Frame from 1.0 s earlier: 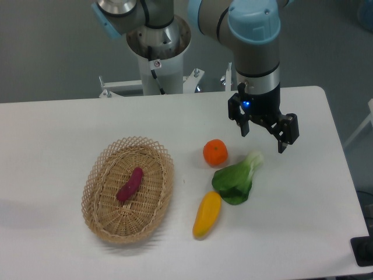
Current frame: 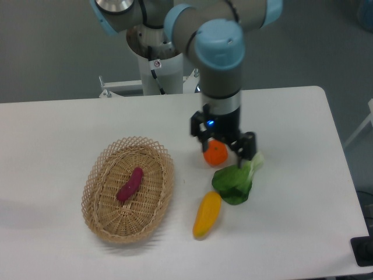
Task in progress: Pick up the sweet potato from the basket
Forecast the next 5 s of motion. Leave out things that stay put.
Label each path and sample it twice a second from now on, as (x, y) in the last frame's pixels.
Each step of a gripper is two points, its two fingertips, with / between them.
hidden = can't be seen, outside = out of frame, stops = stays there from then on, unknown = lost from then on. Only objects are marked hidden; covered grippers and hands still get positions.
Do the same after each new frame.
purple sweet potato: (130, 184) (130, 184) (130, 184) (130, 184) (130, 184) (130, 184) (128, 184) (135, 187) (173, 192) (231, 168) (271, 143)
gripper: (239, 165)/(206, 151) (182, 179)/(150, 168) (152, 191)/(123, 177) (144, 192)/(117, 178) (139, 194)/(113, 180) (135, 196)/(117, 185) (130, 194)/(122, 189) (135, 194)/(127, 189) (179, 201)/(169, 197) (246, 167)/(235, 162) (293, 141)/(283, 136)

